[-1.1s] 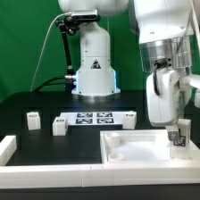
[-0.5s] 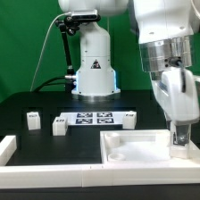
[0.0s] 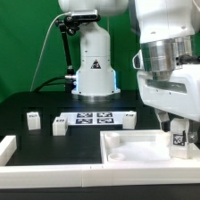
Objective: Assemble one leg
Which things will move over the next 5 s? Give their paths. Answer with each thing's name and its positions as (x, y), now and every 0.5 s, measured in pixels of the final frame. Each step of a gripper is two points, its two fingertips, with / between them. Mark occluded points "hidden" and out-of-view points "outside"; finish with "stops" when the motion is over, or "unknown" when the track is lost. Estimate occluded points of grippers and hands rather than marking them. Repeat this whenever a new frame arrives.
gripper: (168, 132)/(189, 140) (163, 132)/(197, 138) (162, 134)/outside (170, 135)/(188, 135) (171, 134)/(186, 136) (175, 133)/(185, 137) (184, 133)/(183, 137) (186, 133)/(182, 138) (181, 131)/(184, 141) (174, 130)/(198, 137) (165, 133)/outside

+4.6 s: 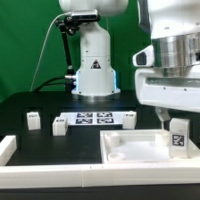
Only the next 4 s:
gripper: (171, 130)/outside (165, 133)/outside (165, 134)/(198, 134) (172, 134)/(189, 134) (170, 134)/(185, 136) (171, 133)/(180, 136) (174, 132)/(177, 136) (175, 131)/(172, 136) (177, 130)/(172, 138)

